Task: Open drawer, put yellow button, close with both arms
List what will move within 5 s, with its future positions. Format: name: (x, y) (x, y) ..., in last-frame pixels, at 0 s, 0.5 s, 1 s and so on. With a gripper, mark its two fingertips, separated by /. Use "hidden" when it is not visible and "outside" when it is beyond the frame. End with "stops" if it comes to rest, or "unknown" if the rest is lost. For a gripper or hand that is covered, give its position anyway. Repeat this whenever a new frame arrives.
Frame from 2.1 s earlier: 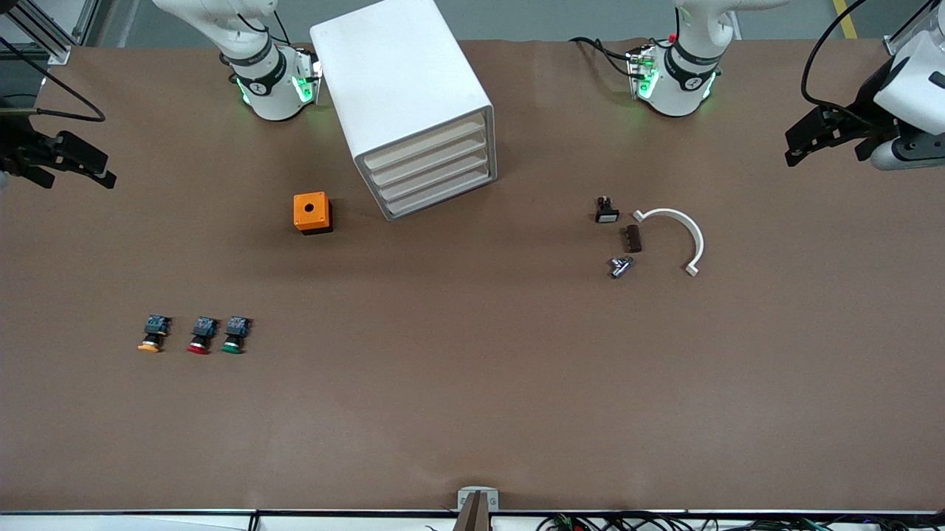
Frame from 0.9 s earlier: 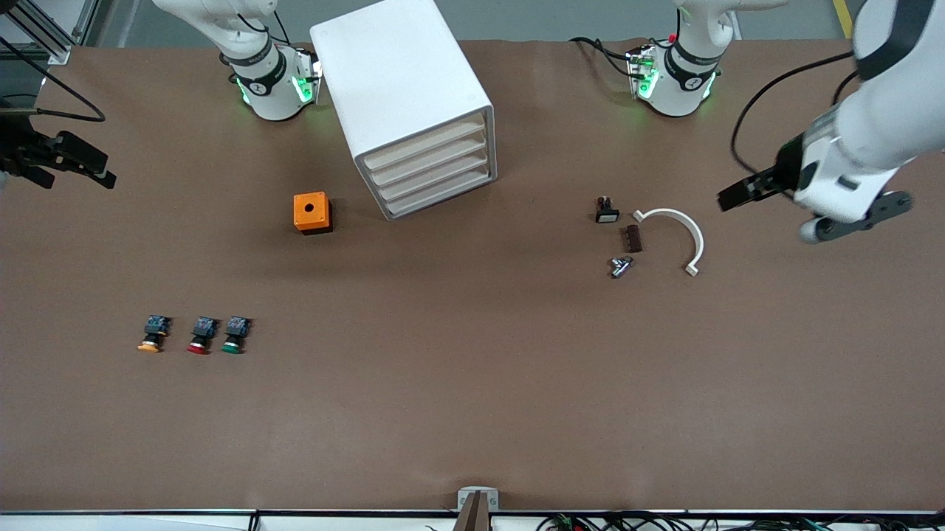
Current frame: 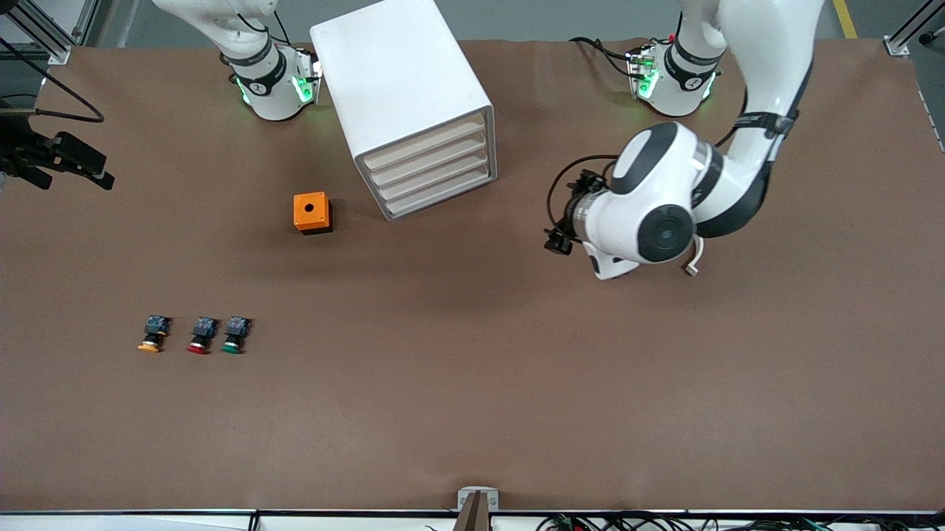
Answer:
yellow push button: (154, 333) (154, 333) (154, 333) (154, 333) (154, 333) (154, 333) (154, 333) (154, 333) (151, 333) (146, 333) (170, 277)
white drawer: (403, 86) (403, 86) (403, 86) (403, 86) (403, 86) (421, 127) (438, 168) stops
robot's left gripper: (547, 225)/(566, 183) (494, 196)/(495, 155) (461, 166)/(457, 147) (447, 147)/(442, 132) (439, 133)/(438, 129) (458, 176)/(456, 171) (477, 215)/(475, 208) (503, 251)/(494, 221) (595, 291)/(591, 255) (636, 296)/(635, 254) (649, 297)/(659, 250)
robot's right gripper: (52, 184)/(109, 184) (50, 184)/(108, 184) (46, 184)/(104, 185) (63, 232)/(116, 235) (36, 283)/(85, 289) (98, 327)/(140, 331) (125, 330)/(164, 333) (133, 327)/(170, 330) (143, 329)/(167, 330) (139, 329)/(156, 329) (149, 279)/(167, 283)

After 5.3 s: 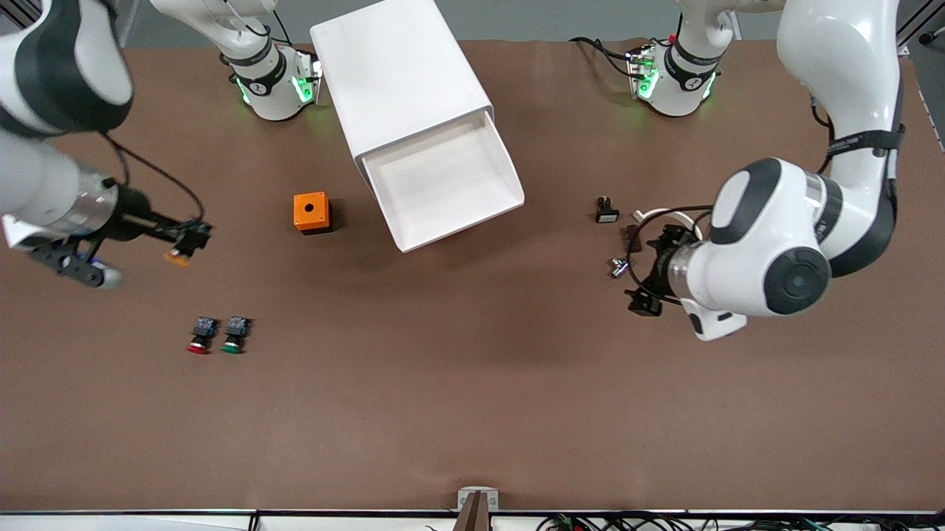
yellow push button: (185, 245) (333, 181) (404, 150) (439, 170) (443, 178) (446, 186) (439, 176) (427, 157) (416, 140) hidden hidden
white drawer: (439, 171) (439, 171) (439, 171) (438, 171) (437, 166) (435, 161) (426, 141) (415, 115) (404, 91) stops
robot's left gripper: (632, 288)/(651, 242) (569, 270)/(601, 234) (501, 260)/(536, 232) (472, 238)/(509, 214) (471, 232)/(507, 209) (469, 227)/(505, 205) (454, 211)/(490, 189) (436, 191)/(473, 170) (422, 170)/(458, 150) (419, 164)/(455, 144) (420, 158)/(455, 139)
robot's right gripper: (184, 234)/(202, 242) (339, 167)/(355, 179) (411, 137)/(423, 151) (443, 160)/(453, 175) (452, 176)/(460, 191) (440, 164)/(467, 195) (378, 175)/(427, 188) (246, 236)/(301, 235) (132, 263)/(189, 261) (87, 265)/(144, 262) (71, 262)/(127, 261)

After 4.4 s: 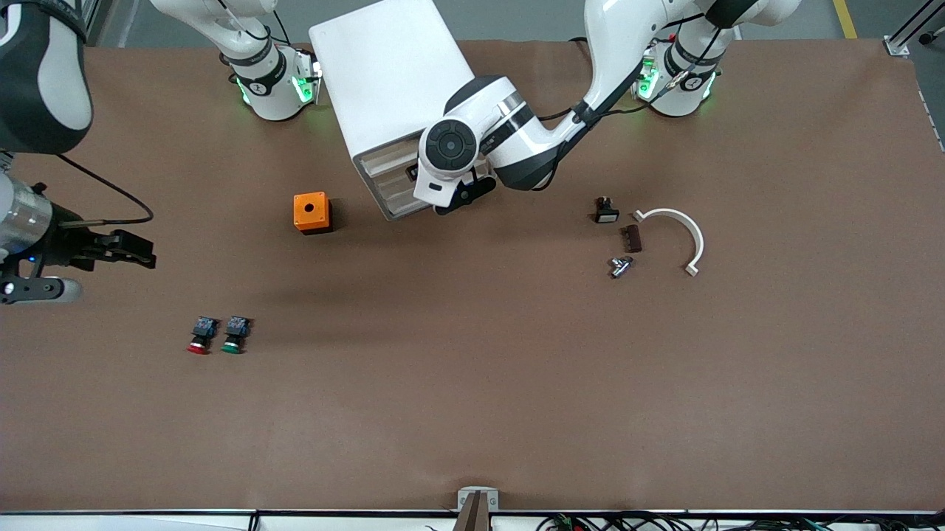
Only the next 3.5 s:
robot's left gripper: (420, 165)/(455, 145) (419, 158)/(455, 139) (450, 203)/(486, 180) (557, 258)/(595, 228) (668, 256)/(714, 228) (734, 225)/(788, 199) (785, 201)/(847, 184) (796, 159)/(861, 150)
robot's right gripper: (94, 265)/(151, 262) (74, 263)/(130, 261) (66, 259)/(123, 258) (51, 233)/(110, 231) (59, 204)/(116, 206) (63, 198)/(122, 195) (48, 188)/(110, 184) (49, 182)/(111, 178)

